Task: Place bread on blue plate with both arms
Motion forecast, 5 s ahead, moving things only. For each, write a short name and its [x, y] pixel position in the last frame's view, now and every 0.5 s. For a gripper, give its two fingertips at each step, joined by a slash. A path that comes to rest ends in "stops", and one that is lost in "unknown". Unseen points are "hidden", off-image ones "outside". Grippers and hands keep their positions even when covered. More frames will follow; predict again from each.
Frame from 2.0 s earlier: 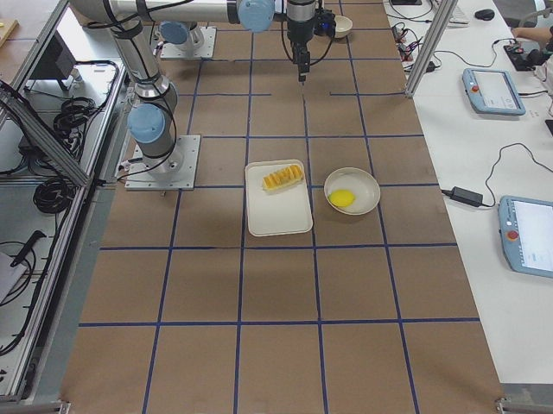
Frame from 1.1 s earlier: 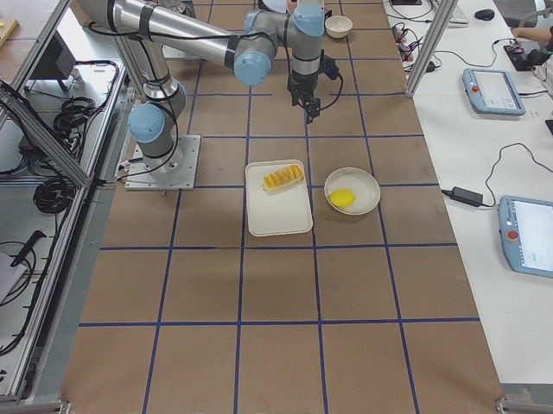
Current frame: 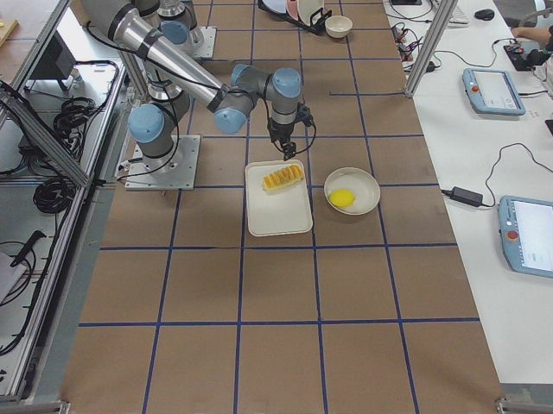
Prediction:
yellow ridged bread: [283, 178] [283, 178] [283, 178] [282, 177] [281, 177] [289, 169] [297, 161] [297, 134] [294, 100] [293, 79] [294, 76]
robot's left gripper: outside/[292, 1] outside/[292, 1] outside outside outside outside outside outside outside outside outside
robot's right gripper: [275, 145]/[287, 162] [278, 151]/[291, 168] [281, 159]/[294, 176] [281, 167]/[293, 185] [276, 168]/[287, 184] [281, 174]/[285, 180] [295, 166]/[297, 169] [303, 141]/[305, 143] [297, 101]/[298, 104] [295, 79]/[295, 82] [296, 76]/[296, 79]

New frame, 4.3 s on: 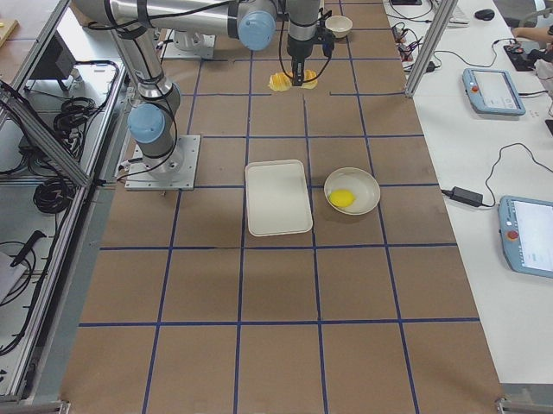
yellow ridged bread: [293, 80] [294, 78] [294, 75] [294, 73] [293, 74] [292, 74] [298, 79] [305, 84] stops
blue plate: hidden hidden hidden hidden hidden hidden hidden [306, 77] [305, 81] [305, 89] [304, 97]
robot's left gripper: outside outside outside outside outside outside [306, 33]/[306, 34] [308, 57]/[308, 58] [308, 64]/[310, 66] [310, 38]/[311, 44] outside
robot's right gripper: [295, 84]/[296, 87] [295, 77]/[295, 80] [296, 75]/[296, 78] [296, 75]/[296, 78] [295, 77]/[295, 80] [295, 77]/[295, 80] [297, 79]/[297, 82] [309, 86]/[309, 89] stops

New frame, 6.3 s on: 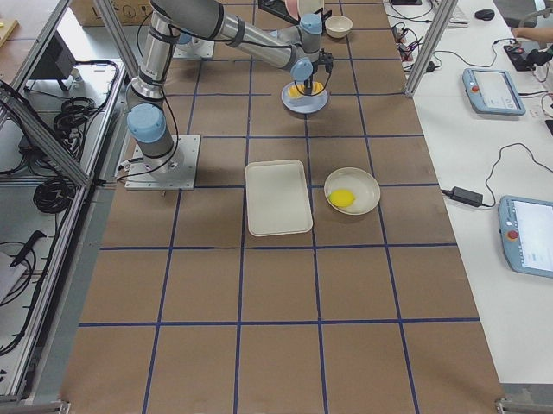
robot's right gripper: [307, 92]/[307, 94] [306, 89]/[306, 98] [306, 83]/[308, 98] [311, 73]/[313, 89] [311, 57]/[317, 72] [320, 62]/[328, 77] [308, 58]/[314, 75] [294, 54]/[300, 72] [292, 56]/[297, 74] stops

